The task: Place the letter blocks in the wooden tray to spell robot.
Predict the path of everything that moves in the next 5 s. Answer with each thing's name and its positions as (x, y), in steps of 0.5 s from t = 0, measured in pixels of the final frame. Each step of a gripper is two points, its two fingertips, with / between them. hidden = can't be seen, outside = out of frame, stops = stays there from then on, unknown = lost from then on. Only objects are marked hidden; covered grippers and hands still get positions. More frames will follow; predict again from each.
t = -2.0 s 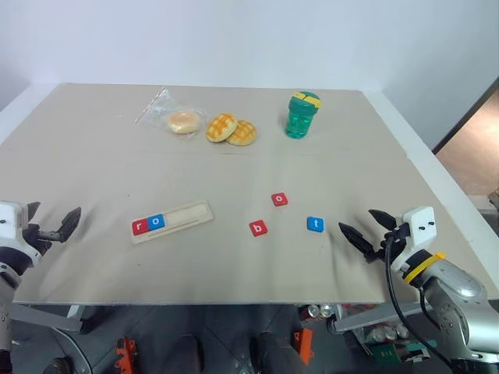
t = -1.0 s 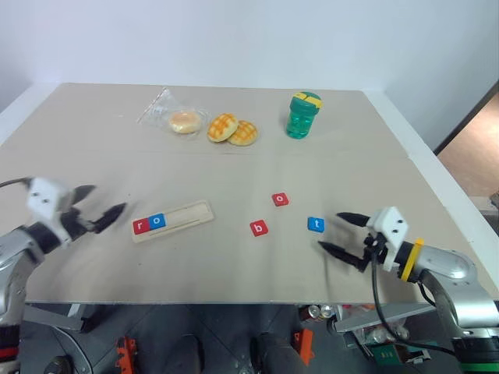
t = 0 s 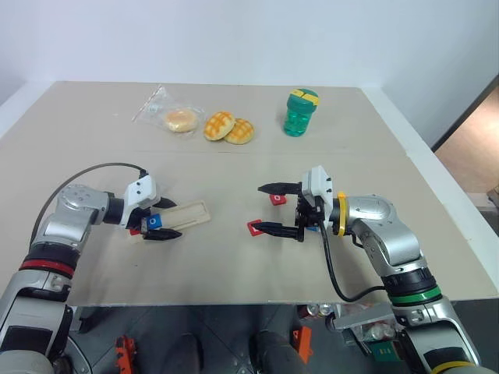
wooden tray: (169, 221) (165, 217) (196, 235) (224, 235) (228, 232) (225, 233) stops
red letter r block: (137, 227) (135, 224) (166, 231) (193, 229) stops
blue letter o block: (154, 221) (151, 217) (182, 231) (210, 230) stops
red letter b block: (256, 228) (252, 225) (260, 229) (273, 227) stops
left gripper: (177, 205)/(182, 234) (170, 203)/(178, 225) (208, 221)/(205, 250) (234, 220)/(232, 248) (234, 214)/(237, 245) (228, 208)/(236, 240) (221, 204)/(239, 237) (223, 205)/(241, 239) (221, 208)/(240, 240) (221, 210)/(239, 240) (221, 213)/(239, 244)
right gripper: (257, 189)/(250, 224) (257, 187)/(251, 222) (262, 187)/(255, 222) (265, 190)/(258, 224) (269, 198)/(263, 230) (271, 210)/(267, 238) (270, 214)/(266, 236) (273, 212)/(267, 234) (274, 214)/(267, 235) (273, 214)/(266, 236) (267, 213)/(264, 237)

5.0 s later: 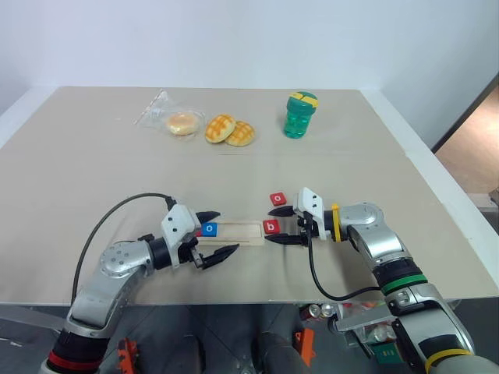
red letter b block: (271, 226) (271, 226) (271, 225) (274, 224) (277, 224) (264, 225) (243, 227) (221, 229) stops
left gripper: (221, 213)/(239, 244) (215, 214)/(235, 244) (215, 214)/(235, 245) (215, 215)/(234, 245) (215, 216)/(234, 246) (207, 218)/(227, 246) (192, 219)/(214, 246) (178, 221)/(202, 245) (183, 222)/(206, 248) (186, 224)/(209, 251) (195, 227)/(218, 259)
right gripper: (267, 213)/(264, 237) (268, 214)/(263, 237) (270, 210)/(263, 232) (272, 212)/(265, 230) (275, 215)/(266, 228) (261, 217)/(254, 230) (238, 219)/(234, 234) (214, 222)/(213, 238) (216, 207)/(212, 230) (220, 190)/(213, 221) (271, 178)/(257, 201)

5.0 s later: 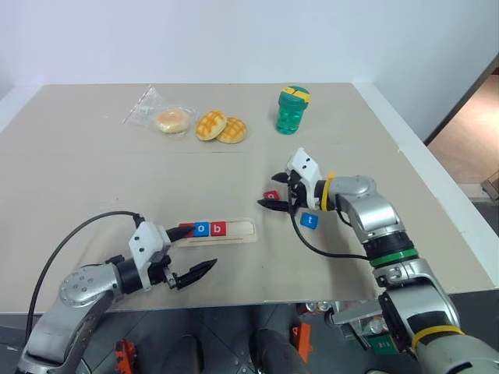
red letter o block: (271, 196) (272, 196) (273, 196) (272, 197) (274, 198) (276, 202) (280, 214) (280, 222) (281, 246) (279, 236) (277, 237)
left gripper: (195, 227)/(218, 259) (196, 228)/(217, 259) (198, 232)/(218, 263) (199, 233)/(217, 264) (199, 236)/(217, 268) (203, 232)/(221, 266) (203, 232)/(221, 266) (205, 231)/(222, 265) (209, 225)/(226, 260) stops
right gripper: (271, 178)/(257, 201) (275, 187)/(258, 198) (270, 185)/(249, 198) (270, 186)/(255, 201) (271, 188)/(261, 199) (278, 195)/(269, 207) (283, 206)/(273, 221) (283, 214)/(272, 228) (285, 238)/(273, 251) (284, 228)/(272, 241) (280, 229)/(269, 242)

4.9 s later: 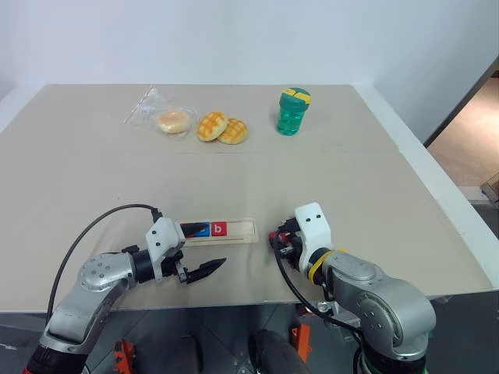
red letter o block: (278, 238) (275, 236) (277, 236) (276, 235) (275, 235) (275, 236) (276, 236) (277, 239) (278, 241) (272, 233) (260, 215)
left gripper: (209, 224)/(227, 258) (211, 228)/(228, 263) (212, 230)/(229, 263) (212, 230)/(229, 263) (217, 231)/(233, 267) (224, 233)/(238, 272) (226, 233)/(240, 272) (225, 233)/(239, 271) (224, 232)/(239, 270) (220, 229)/(236, 265) (215, 224)/(233, 256)
right gripper: (281, 229)/(270, 242) (277, 228)/(267, 241) (279, 228)/(269, 241) (279, 227)/(269, 240) (274, 217)/(265, 238) (268, 206)/(260, 236) (263, 211)/(262, 248) (267, 221)/(268, 257) (271, 230)/(273, 266) (266, 224)/(265, 253) (256, 207)/(253, 228)

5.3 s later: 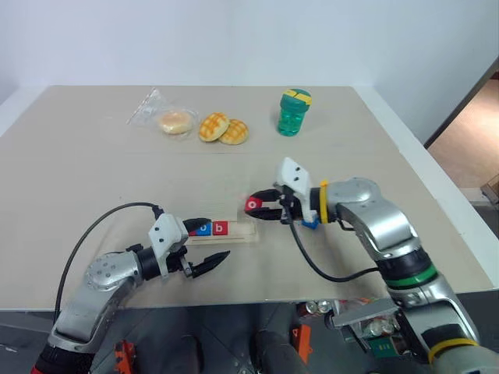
red letter o block: (253, 205) (238, 222) (235, 225) (235, 224) (238, 225) (233, 226) (234, 230) stops
right gripper: (250, 196)/(246, 213) (235, 213)/(232, 230) (230, 216)/(228, 233) (231, 215)/(229, 232) (234, 216)/(232, 233) (229, 216)/(226, 233) (228, 213)/(225, 238) (235, 202)/(229, 225) (244, 189)/(234, 207) (245, 205)/(241, 209) (239, 217)/(237, 220)

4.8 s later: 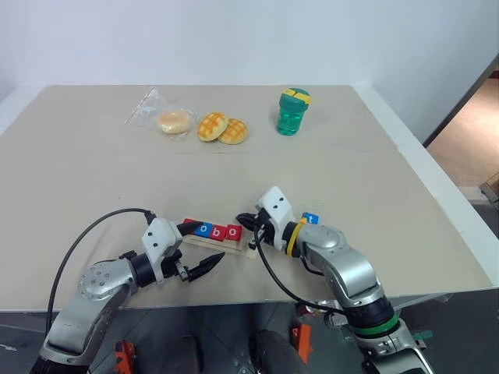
blue letter t block: (310, 220) (310, 220) (310, 220) (310, 220) (310, 220) (310, 220) (310, 220) (310, 220) (311, 221) (302, 236) (292, 231)
left gripper: (203, 223)/(225, 252) (203, 221)/(225, 251) (204, 220)/(225, 250) (204, 220)/(225, 250) (204, 220)/(225, 249) (204, 221)/(225, 250) (205, 223)/(226, 253) (210, 225)/(229, 257) (208, 228)/(227, 259) stops
right gripper: (237, 215)/(235, 218) (241, 221)/(239, 224) (238, 222)/(237, 225) (237, 223)/(236, 226) (237, 224)/(235, 227) (238, 225)/(237, 228) (258, 219)/(253, 227) (304, 205)/(292, 226) (308, 211)/(298, 228) (301, 228)/(292, 240) (290, 224)/(281, 235)

